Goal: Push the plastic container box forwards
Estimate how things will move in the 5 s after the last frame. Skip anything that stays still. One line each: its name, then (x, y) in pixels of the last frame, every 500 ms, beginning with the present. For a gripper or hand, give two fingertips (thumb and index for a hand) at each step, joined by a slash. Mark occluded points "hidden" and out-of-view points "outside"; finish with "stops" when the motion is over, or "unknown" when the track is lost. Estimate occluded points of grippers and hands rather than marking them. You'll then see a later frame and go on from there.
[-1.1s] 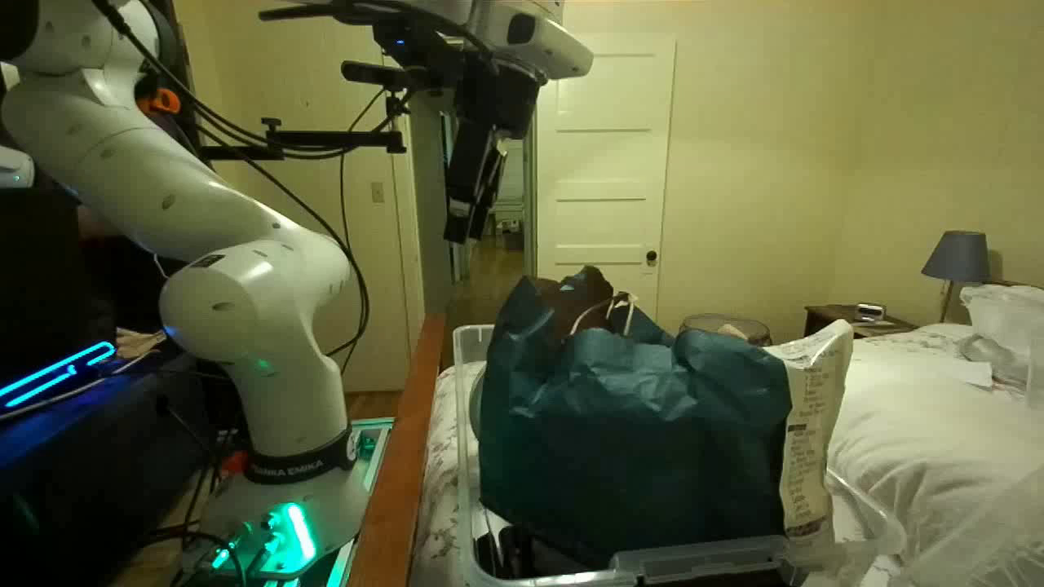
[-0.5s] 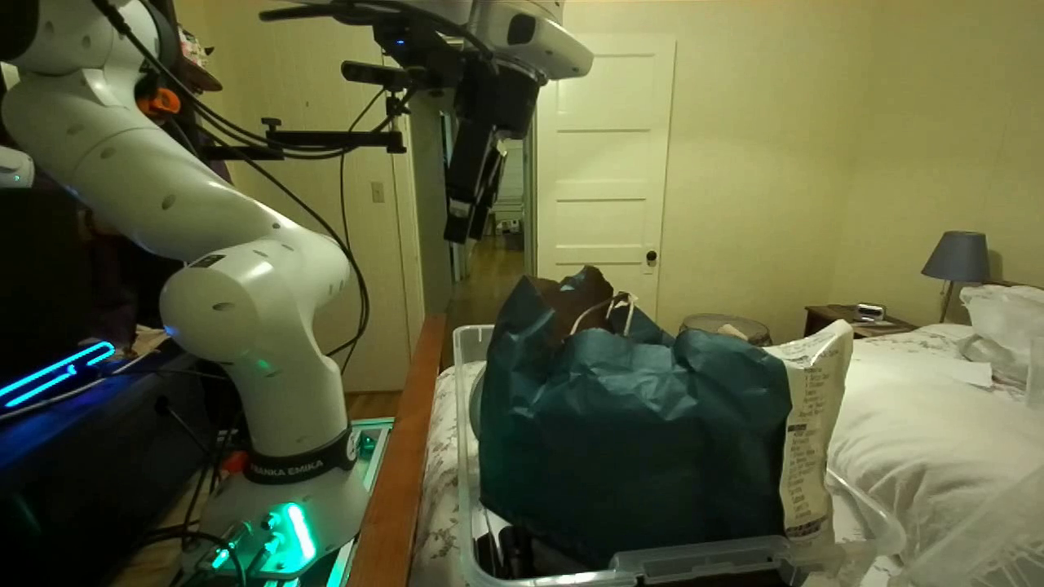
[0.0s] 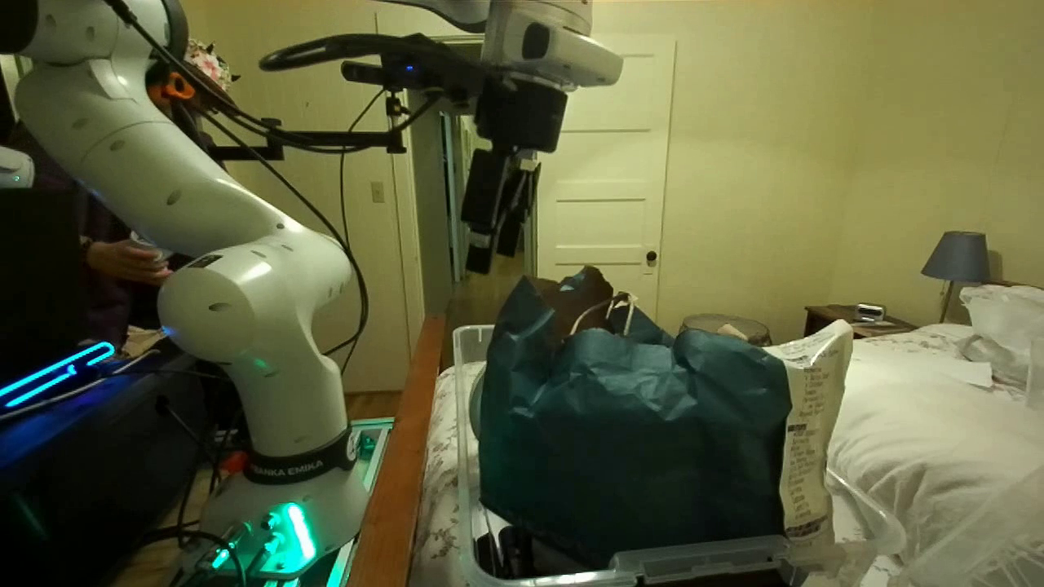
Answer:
clear plastic container box: (646, 509) (646, 509) (646, 509) (646, 509) (646, 509) (646, 509) (648, 509) (652, 508) (657, 503) (664, 491) (685, 474)
dark green bag: (630, 434) (630, 434) (630, 434) (630, 434) (630, 434) (630, 434) (634, 433) (644, 430) (647, 423) (650, 409) (678, 383)
white printed bag: (807, 427) (807, 427) (807, 427) (807, 427) (807, 427) (807, 427) (812, 427) (824, 426) (823, 421) (818, 410) (830, 387)
human hand: (158, 254)/(170, 272) (103, 255)/(110, 270) (134, 240)/(144, 258) (156, 252)/(164, 267) (170, 259)/(177, 272) (171, 259)/(178, 272) (180, 259)/(185, 273) (193, 256)/(197, 268) (195, 254)/(199, 267) (186, 263)/(191, 277) outside
gripper: (478, 271)/(506, 258) (504, 363)/(555, 328) (455, 427)/(540, 388) (460, 429)/(541, 392) (467, 464)/(551, 437) (456, 501)/(532, 497) (437, 496)/(469, 497) (460, 477)/(475, 478) (465, 471)/(479, 472) (478, 448)/(491, 447) (524, 415)/(534, 412)

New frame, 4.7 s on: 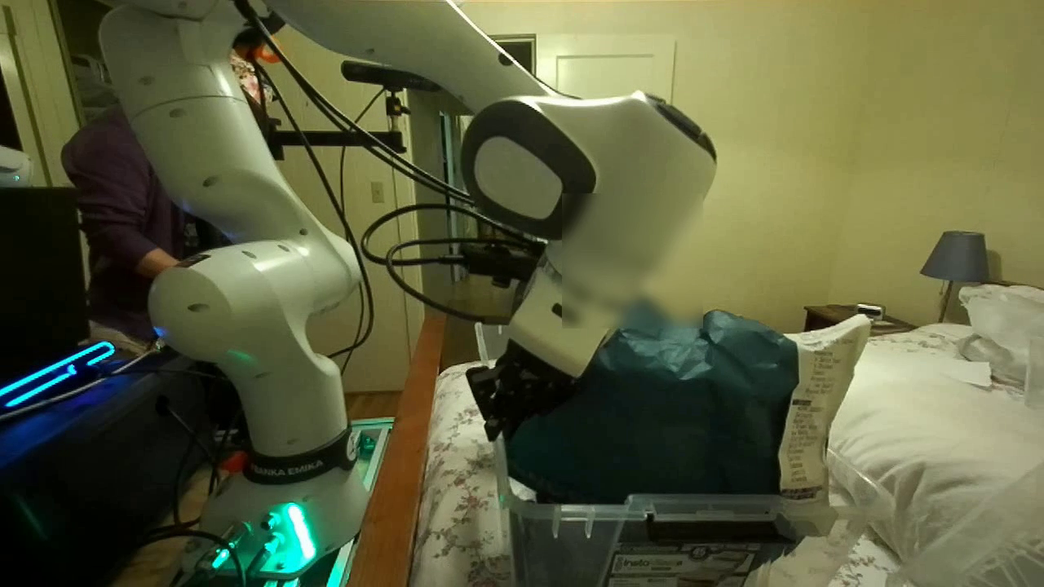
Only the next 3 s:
clear plastic container box: (669, 486) (693, 468) (715, 462) (736, 457) stops
dark green bag: (654, 403) (689, 374) (730, 370) (770, 369) (786, 369) (780, 371) (774, 373)
white printed bag: (819, 404) (836, 378) (867, 370) (900, 362) (914, 359) stops
human hand: (186, 266)/(191, 280) outside outside (179, 318)/(186, 334) outside outside outside
gripper: (491, 436)/(502, 435) (545, 406)/(554, 403) (609, 396)/(614, 390) (660, 396)/(663, 389) (717, 426)/(717, 417) (750, 468)/(749, 459) (671, 425)/(669, 394)

